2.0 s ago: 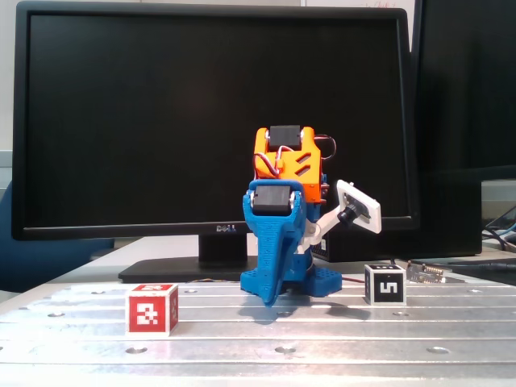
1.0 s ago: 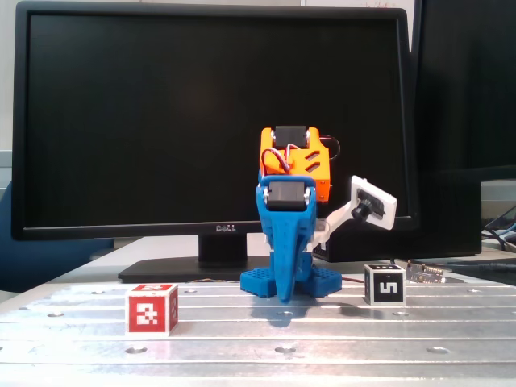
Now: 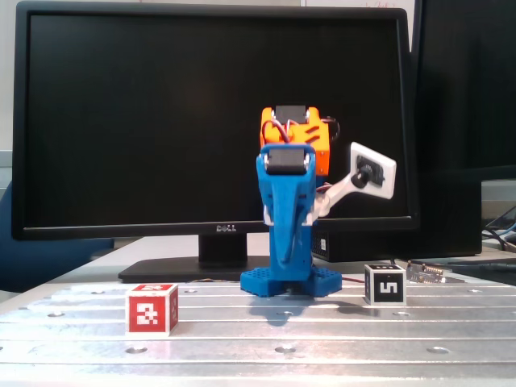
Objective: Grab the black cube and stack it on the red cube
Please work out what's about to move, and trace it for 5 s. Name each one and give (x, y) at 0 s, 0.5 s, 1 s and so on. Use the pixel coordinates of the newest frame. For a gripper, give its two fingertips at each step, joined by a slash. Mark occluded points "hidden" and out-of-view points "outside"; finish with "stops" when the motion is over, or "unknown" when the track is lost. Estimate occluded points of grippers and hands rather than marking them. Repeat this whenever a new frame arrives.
blue robot gripper: (284, 263)/(285, 262) (289, 235)/(291, 234) (310, 220)/(314, 219) (343, 223)/(349, 224) (371, 230)/(378, 232) (382, 242)/(390, 244) (379, 251)/(394, 253) (363, 255)/(401, 255) (349, 257)/(408, 257) (348, 262)/(407, 262) (346, 266)/(406, 267)

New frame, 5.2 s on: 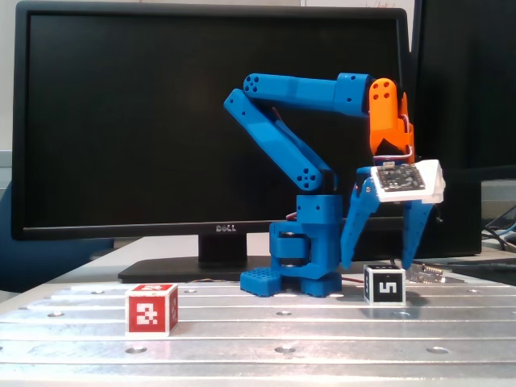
black cube: (385, 285) (385, 285) (385, 285) (385, 285) (384, 281) (378, 262) (363, 241) (306, 242) (259, 233) (216, 233) (173, 242)
blue robot gripper: (346, 268)/(406, 268) (347, 279)/(407, 279) (345, 291)/(406, 290) (359, 293)/(406, 291) (362, 290)/(405, 286) (355, 271)/(398, 266) (339, 249)/(384, 246) (281, 252)/(327, 248) (234, 242)/(282, 242) (190, 242)/(240, 243) (148, 250)/(199, 250)

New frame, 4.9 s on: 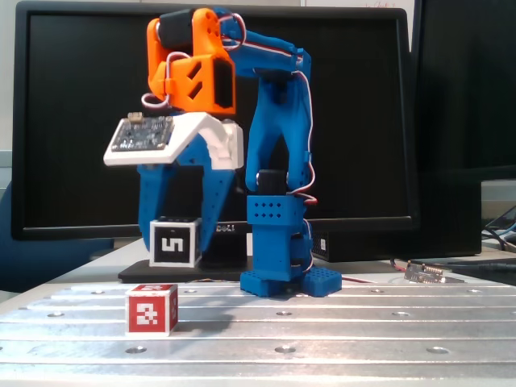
black cube: (175, 242) (165, 241) (156, 239) (157, 250) (153, 251) (153, 257) (153, 265) stops
blue robot gripper: (150, 251)/(202, 251) (139, 249)/(191, 249) (131, 246)/(183, 248) (132, 258)/(183, 260) (128, 260)/(180, 262) (127, 266)/(179, 268) (127, 273)/(180, 275) (122, 274)/(181, 277) (116, 273)/(181, 277) (97, 264)/(185, 278) (98, 218)/(188, 231)

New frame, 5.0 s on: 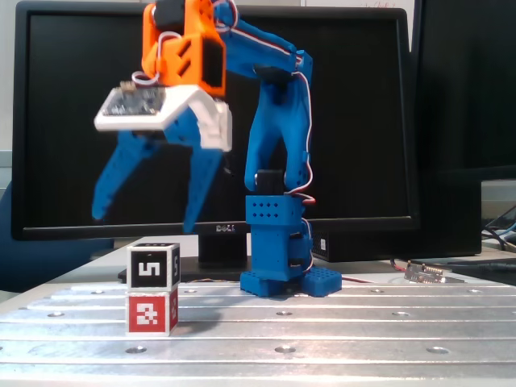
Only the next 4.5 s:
blue robot gripper: (98, 218)/(188, 231) (110, 189)/(198, 201) (212, 215)/(257, 219) (296, 243)/(306, 240) (304, 271)/(306, 268) (288, 278)/(289, 276) (285, 287)/(286, 285) (285, 296)/(286, 295) (285, 307)/(287, 306) (285, 309)/(287, 307)

